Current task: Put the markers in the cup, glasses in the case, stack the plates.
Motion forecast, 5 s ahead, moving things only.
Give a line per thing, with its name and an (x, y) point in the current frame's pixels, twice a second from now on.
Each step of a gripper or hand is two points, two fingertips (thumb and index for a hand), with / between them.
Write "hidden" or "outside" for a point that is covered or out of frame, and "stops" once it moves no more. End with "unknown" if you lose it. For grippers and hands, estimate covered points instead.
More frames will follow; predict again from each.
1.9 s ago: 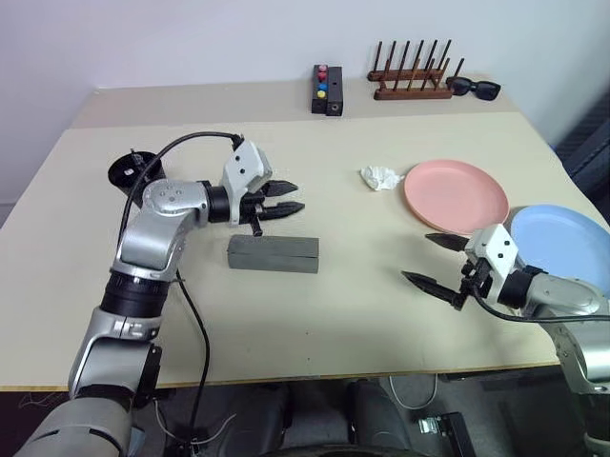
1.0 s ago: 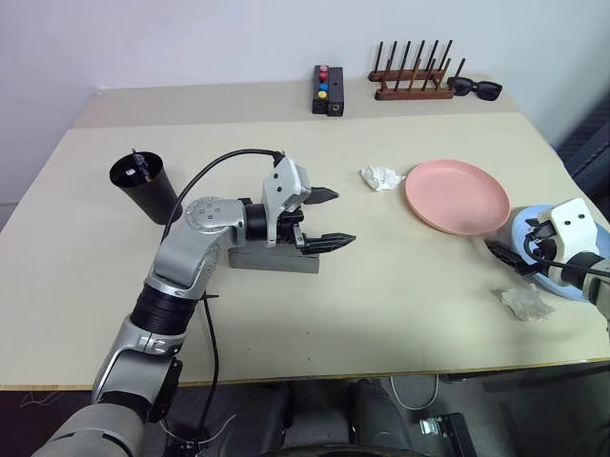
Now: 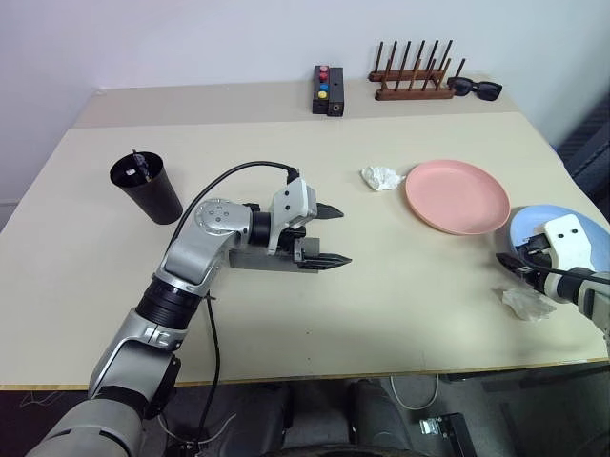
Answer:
blue plate: (569, 252) (534, 221) (500, 189) (464, 181) (452, 191) stops
crumpled white tissue: (526, 303) (526, 303) (526, 303) (526, 303) (526, 303) (526, 303) (523, 301) (524, 300) (521, 295) (483, 203) (441, 187)
left gripper: (344, 215)/(352, 260) (343, 212)/(352, 257) (342, 210)/(352, 254) (339, 209)/(350, 254) (335, 214)/(345, 258) (338, 239)/(336, 286) (349, 232)/(344, 278) (351, 232)/(345, 279) (350, 233)/(344, 280) (350, 222)/(351, 268) (347, 195)/(363, 236)
right gripper: (516, 248)/(496, 254) (488, 224)/(475, 230) (461, 200)/(454, 205) (436, 189)/(424, 202) (443, 193)/(417, 224) (496, 224)/(470, 257) (529, 264)/(504, 295) (539, 280)/(517, 309) (529, 293)/(522, 300) (485, 204)/(479, 209) (448, 185)/(439, 189)

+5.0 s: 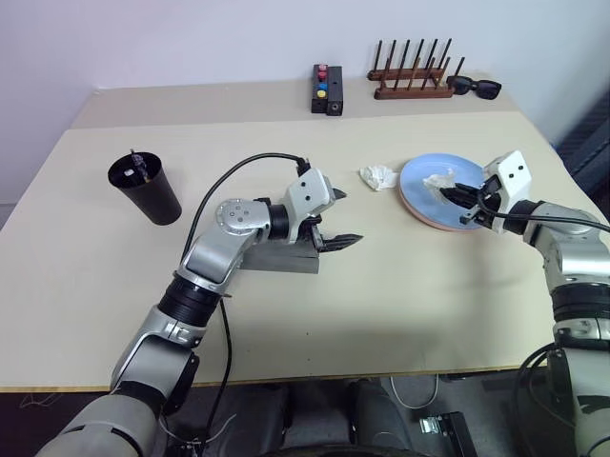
crumpled white tissue: (441, 187) (437, 191) (434, 192) (431, 192) (429, 192) (429, 192) (429, 192) (428, 195) stops
crumpled white tissue: (382, 178) (382, 178) (380, 178) (376, 177) (373, 176) (373, 176) (370, 175) (371, 169) (401, 168) (431, 176) (443, 185)
small white tissue wad: (376, 178) (376, 178) (373, 178) (369, 177) (366, 176) (366, 176) (364, 175) (364, 169) (378, 160) (388, 161) (393, 161)
left gripper: (347, 195)/(363, 236) (333, 202)/(354, 240) (322, 198)/(345, 233) (307, 189)/(335, 221) (292, 181)/(324, 207) (291, 194)/(325, 225) (289, 199)/(319, 230) (295, 199)/(324, 231) (302, 199)/(330, 232) (308, 198)/(335, 232) (310, 197)/(337, 231)
right gripper: (448, 185)/(439, 189) (453, 185)/(433, 199) (435, 179)/(408, 201) (399, 176)/(375, 199) (369, 171)/(348, 194) (374, 169)/(352, 191) (368, 178)/(363, 182) (376, 161)/(371, 166) (417, 149)/(408, 157) (458, 149)/(442, 160) (470, 143)/(433, 171)

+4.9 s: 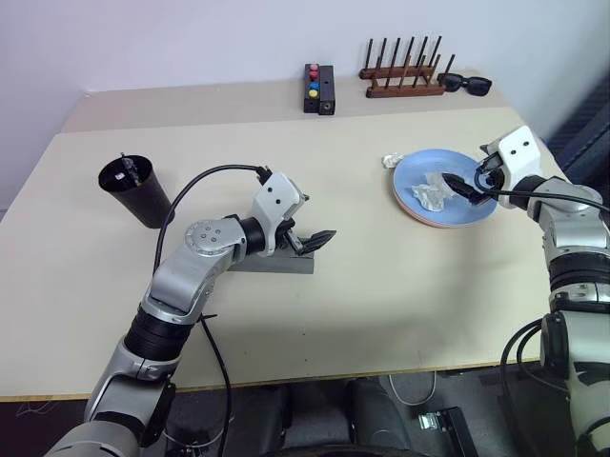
blue plate: (444, 187) (444, 187) (444, 187) (445, 187) (449, 187) (453, 187) stops
pink plate: (442, 191) (442, 191) (442, 191) (443, 191) (447, 191) (451, 192) stops
crumpled white tissue: (442, 185) (444, 186) (444, 186) hidden hidden hidden hidden hidden hidden hidden (461, 186)
small white tissue wad: (393, 161) (393, 161) (393, 161) (390, 161) hidden hidden (390, 161) (390, 161) (382, 196) (380, 205) (380, 205)
left gripper: (310, 197)/(336, 231) (313, 194)/(340, 228) (304, 189)/(334, 219) (301, 185)/(330, 211) (299, 185)/(328, 210) (297, 185)/(326, 211) (295, 186)/(324, 211) (294, 186)/(323, 212) (296, 189)/(326, 215) (296, 191)/(326, 218) (293, 195)/(321, 223)
right gripper: (479, 147)/(441, 173) (434, 129)/(402, 160) (400, 141)/(374, 171) (401, 136)/(374, 174) (394, 138)/(372, 177) (394, 145)/(377, 174) (395, 151)/(382, 172) (402, 146)/(381, 168) (405, 145)/(382, 167) (410, 163)/(386, 187) (402, 188)/(381, 215)
human hand: outside outside outside outside outside outside (451, 141)/(434, 132) (428, 136)/(415, 135) (419, 139)/(401, 145) outside outside

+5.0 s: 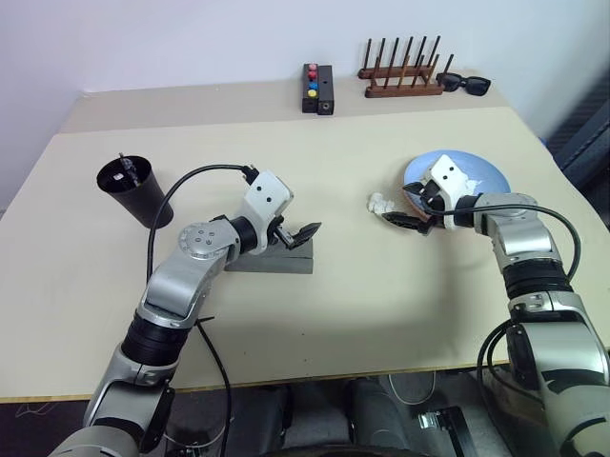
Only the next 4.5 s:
small white tissue wad: (380, 205) (382, 204) (387, 201) (400, 190) (419, 184) (439, 178) (440, 177) (445, 179) stops
left gripper: (293, 195)/(321, 223) (290, 194)/(319, 222) (293, 208)/(319, 242) (300, 217)/(322, 256) (306, 214)/(327, 254) (311, 212)/(332, 252) (262, 213)/(287, 249) (220, 252)/(247, 286) (217, 257)/(246, 293) (219, 255)/(250, 290)
right gripper: (402, 188)/(381, 215) (383, 191)/(363, 216) (386, 191)/(376, 204) (401, 177)/(393, 183) (433, 157)/(412, 172) (464, 137)/(430, 160) (452, 178)/(425, 211) (482, 226)/(455, 257) (506, 244)/(476, 271) (518, 250)/(488, 276)

